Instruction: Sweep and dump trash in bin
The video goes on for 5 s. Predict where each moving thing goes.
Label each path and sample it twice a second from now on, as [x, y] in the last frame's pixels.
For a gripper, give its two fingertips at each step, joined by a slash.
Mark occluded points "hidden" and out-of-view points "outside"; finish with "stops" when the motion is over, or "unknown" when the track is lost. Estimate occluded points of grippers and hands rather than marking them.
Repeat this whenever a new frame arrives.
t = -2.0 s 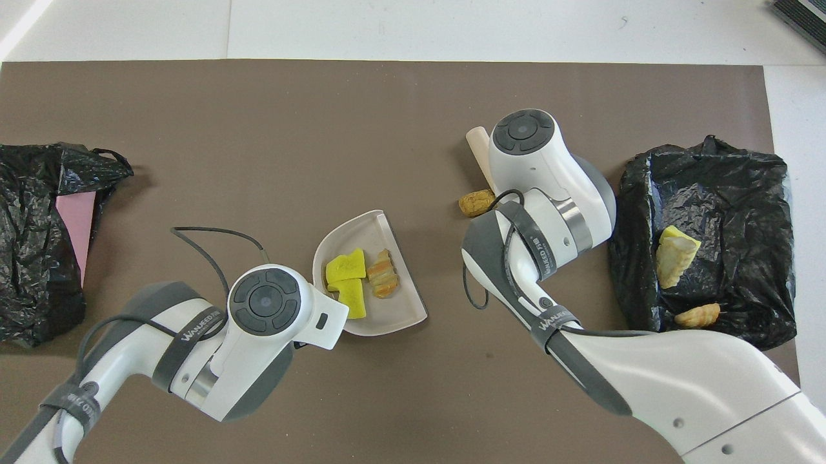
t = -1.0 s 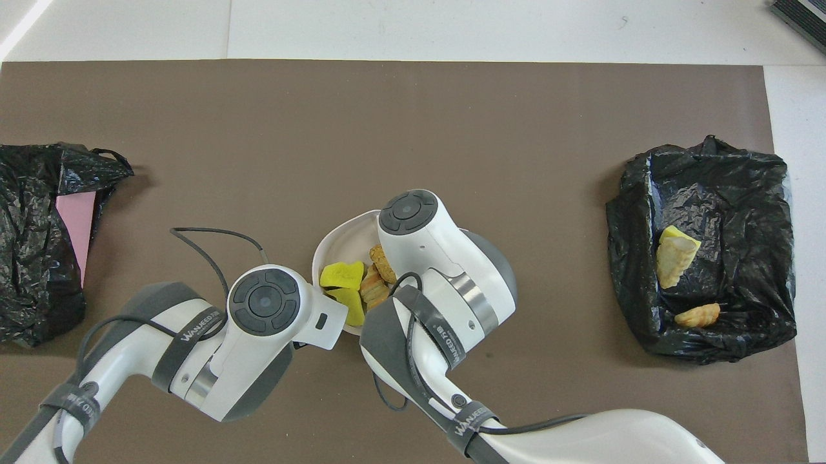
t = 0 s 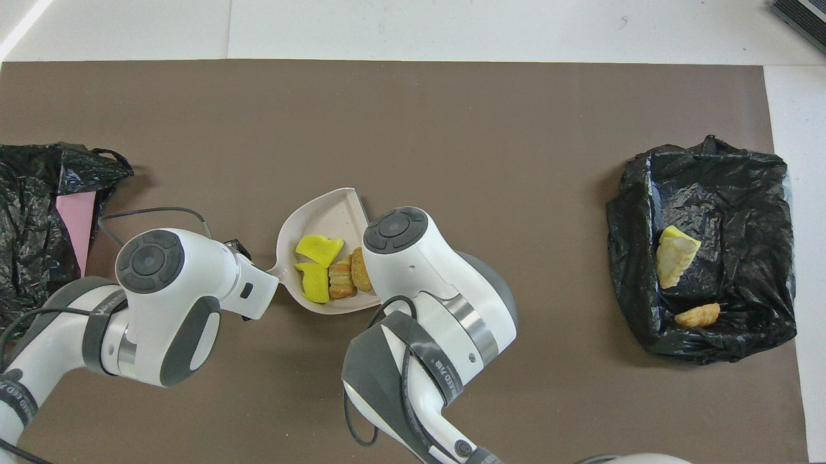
beige dustpan: [314, 255] [286, 239] [230, 210] [142, 209] [13, 225] [0, 239] hidden hidden hidden hidden hidden
beige hand brush: hidden hidden [400, 371] [405, 403] [410, 408] stops
golden brown nugget: [363, 269] [334, 253] [276, 227] [190, 229] [57, 248] [4, 261] [16, 267] [23, 271] stops
striped pastry piece: [341, 278] [312, 262] [253, 237] [164, 237] [29, 253] hidden hidden hidden hidden hidden hidden
yellow sponge chunk: [319, 249] [290, 231] [234, 202] [150, 199] [19, 213] hidden hidden hidden hidden hidden hidden
yellow sponge strip: [314, 282] [283, 265] [222, 239] [136, 239] [6, 256] hidden hidden hidden hidden hidden hidden
robot's left gripper: [260, 288]/[255, 274] [223, 271]/[219, 256] [163, 238]/[159, 221] [38, 235]/[36, 217] outside outside outside outside outside outside outside
robot's right gripper: [449, 366]/[435, 371] [436, 381]/[420, 383] [406, 458]/[391, 458] outside outside outside outside [422, 451]/[379, 449] [465, 381]/[415, 366] [584, 302]/[527, 284] [701, 241]/[627, 230]

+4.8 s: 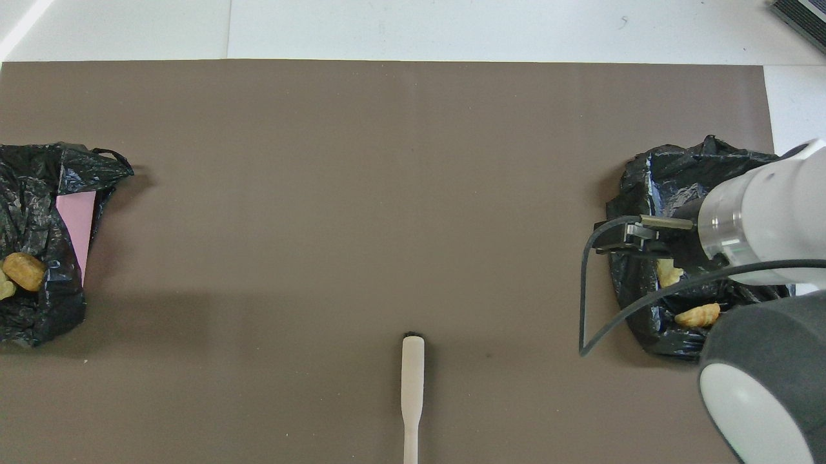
beige dustpan: hidden hidden [36, 211] [132, 214] [228, 215] [280, 209] [344, 215] [381, 206] [403, 210] [407, 217] [407, 217]
robot's left gripper: outside outside outside [49, 268]/[33, 253] [187, 282]/[167, 274] [275, 272]/[256, 268] [363, 261]/[345, 260] [404, 254]/[388, 254] [412, 253]/[380, 254] [320, 193]/[268, 203] [221, 169]/[166, 170]
robot's right gripper: [673, 257]/[602, 244] [733, 224]/[659, 211] [738, 221]/[664, 208] [755, 219]/[680, 203] [786, 222]/[708, 209] [799, 231]/[719, 221] stops

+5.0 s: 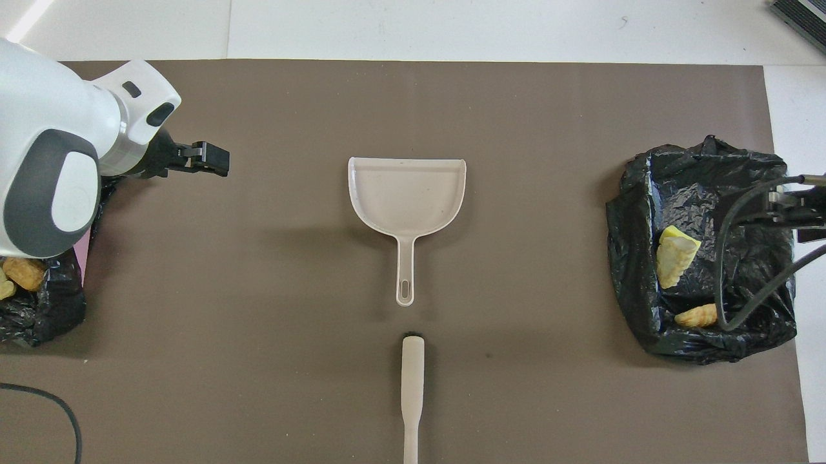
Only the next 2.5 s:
robot's left gripper: [222, 168]/[167, 170] [145, 173]/[83, 173] [116, 199]/[47, 197] [99, 214]/[26, 213] [90, 214]/[16, 211] [84, 216]/[10, 210]

